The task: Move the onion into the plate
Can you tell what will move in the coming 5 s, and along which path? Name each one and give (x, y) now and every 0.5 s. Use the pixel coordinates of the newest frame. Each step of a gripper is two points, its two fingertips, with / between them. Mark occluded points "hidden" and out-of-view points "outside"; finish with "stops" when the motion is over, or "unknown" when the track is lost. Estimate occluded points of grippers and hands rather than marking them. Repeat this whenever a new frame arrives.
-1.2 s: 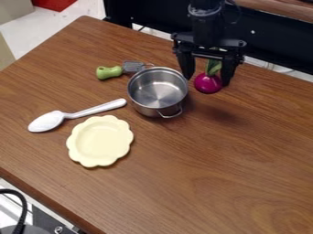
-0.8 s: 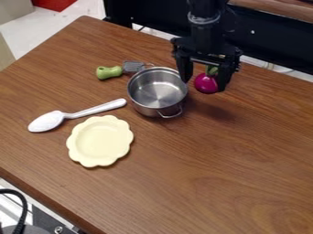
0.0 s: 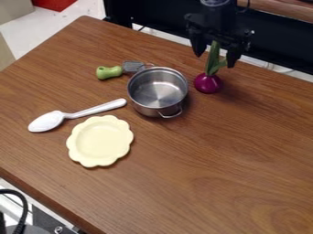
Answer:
purple toy onion with green leaves: (210, 75) (210, 75) (211, 76) (206, 78) (202, 81) (198, 84) (160, 94) (121, 99) (111, 110) (110, 118) (108, 127)
black robot gripper: (199, 57)/(230, 67) (203, 58)/(235, 69) (209, 63)/(225, 69) (206, 65)/(219, 70) (202, 67)/(212, 71) (198, 69)/(206, 72) (161, 79)/(166, 83) (120, 87)/(124, 92) (109, 97)/(114, 104) (109, 106)/(114, 113) (109, 114)/(115, 121)

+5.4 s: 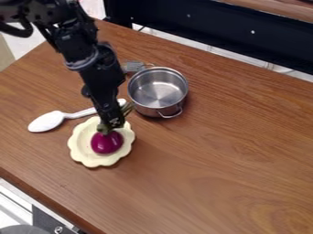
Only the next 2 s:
black robot gripper: (110, 121)/(115, 128) (106, 105)/(121, 120) (106, 86)/(127, 102) (131, 84)/(154, 101) (160, 85)/(186, 104)

